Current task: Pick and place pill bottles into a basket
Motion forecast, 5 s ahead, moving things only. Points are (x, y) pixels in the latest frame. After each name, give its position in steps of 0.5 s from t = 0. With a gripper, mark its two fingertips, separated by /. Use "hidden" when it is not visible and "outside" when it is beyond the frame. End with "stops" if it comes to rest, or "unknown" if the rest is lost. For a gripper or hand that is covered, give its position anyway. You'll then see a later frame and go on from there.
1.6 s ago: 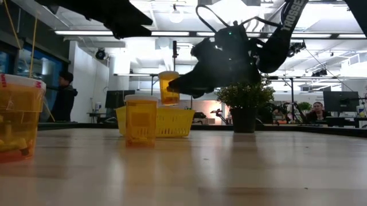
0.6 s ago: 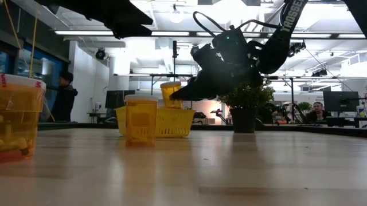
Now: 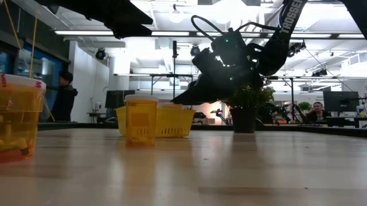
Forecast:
robot's left gripper: (150, 32)/(151, 21) (150, 32)/(151, 21) (148, 38)/(148, 27) (145, 30)/(135, 11) (147, 33)/(130, 10) (151, 53)/(127, 37) (149, 75)/(125, 58) (148, 101)/(128, 96) (152, 106)/(135, 102) (151, 111)/(136, 111) (151, 112)/(136, 111)
robot's right gripper: (172, 100)/(169, 102) (172, 89)/(169, 91) (186, 58)/(182, 67) (214, 21)/(210, 29) (224, 24)/(220, 30) stops

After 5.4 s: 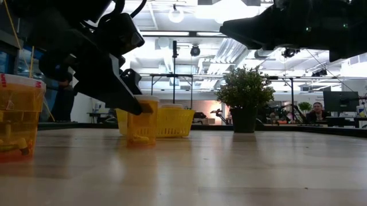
amber pill bottle with white cap: (142, 120) (142, 119) (147, 102) (155, 82) (155, 81) (154, 85) (154, 89) (156, 89) (152, 84) (153, 96) (153, 99)
robot's left gripper: (150, 112)/(138, 111) (149, 112)/(138, 111) (153, 89)/(143, 84) (158, 79)/(152, 74) (152, 70)/(150, 66) (149, 74)/(152, 73) (153, 83)/(159, 83) (155, 83)/(160, 82) (152, 79)/(156, 77) (153, 89)/(158, 88) (153, 92)/(157, 93)

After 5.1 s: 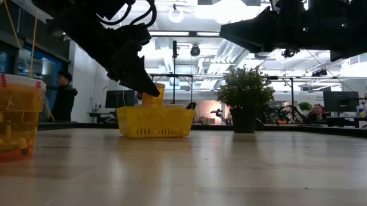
amber pill bottle with white cap: (153, 100) (155, 108) (157, 119) stops
robot's left gripper: (153, 93)/(157, 93) (155, 100)/(160, 96) (156, 94)/(160, 90) (124, 77)/(115, 62) (42, 27)/(9, 3) outside (5, 34)/outside outside outside outside outside
robot's right gripper: (221, 28)/(220, 32) (221, 28)/(220, 32) (221, 28)/(220, 32) (221, 28)/(220, 33) (221, 31)/(220, 35) (221, 30)/(220, 35) (221, 30)/(220, 39) (221, 32)/(219, 41) (221, 35)/(219, 43) stops

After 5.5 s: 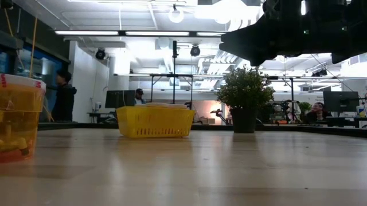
amber pill bottle with white cap: hidden hidden hidden (0, 84) (77, 74) (125, 79) (137, 91) (137, 104) (137, 116) stops
robot's left gripper: outside outside outside (7, 79)/outside (96, 69)/(76, 67) (136, 74)/(126, 73) (140, 91)/(127, 92) (143, 97)/(128, 98) (146, 99)/(127, 100) (124, 74)/(111, 66) (94, 28)/(80, 22)

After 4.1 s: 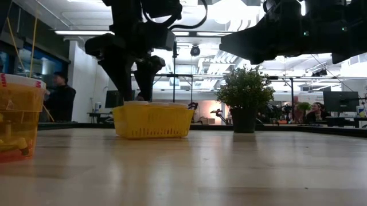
amber pill bottle with red-lettered cap: (9, 118) (9, 118) (9, 118) (9, 118) (9, 118) (9, 118) (9, 118) (9, 118) (11, 118) (22, 114) (80, 78)
robot's left gripper: (147, 99)/(127, 100) (110, 67)/(99, 58) (94, 19)/(81, 12) (102, 38)/(84, 36) (79, 37)/(39, 21) (43, 25)/outside (54, 70)/outside (56, 105)/outside (59, 112)/outside (56, 109)/outside (103, 77)/(78, 73)

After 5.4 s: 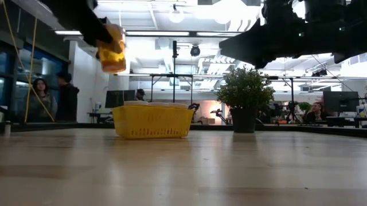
amber pill bottle with red-lettered cap: (111, 49) (120, 77) (119, 91) (125, 96) (126, 97) (127, 118) stops
robot's left gripper: (120, 52)/(110, 42) (123, 75)/(123, 71) (123, 88)/(122, 87) (129, 91)/(128, 91) (130, 92)/(129, 92) (132, 94)/(130, 93) (136, 61)/(134, 57) (121, 37)/(120, 36) (96, 28)/(95, 27) (94, 33)/(93, 32) (89, 30)/(88, 30)
robot's right gripper: (219, 44)/(221, 50) (219, 48)/(221, 53) (219, 50)/(221, 55) (219, 50)/(221, 54) (219, 50)/(221, 54) (219, 49)/(221, 54) (219, 48)/(221, 54) (219, 47)/(221, 53) (219, 46)/(221, 52) (212, 38)/(212, 39) (214, 25)/(214, 25)

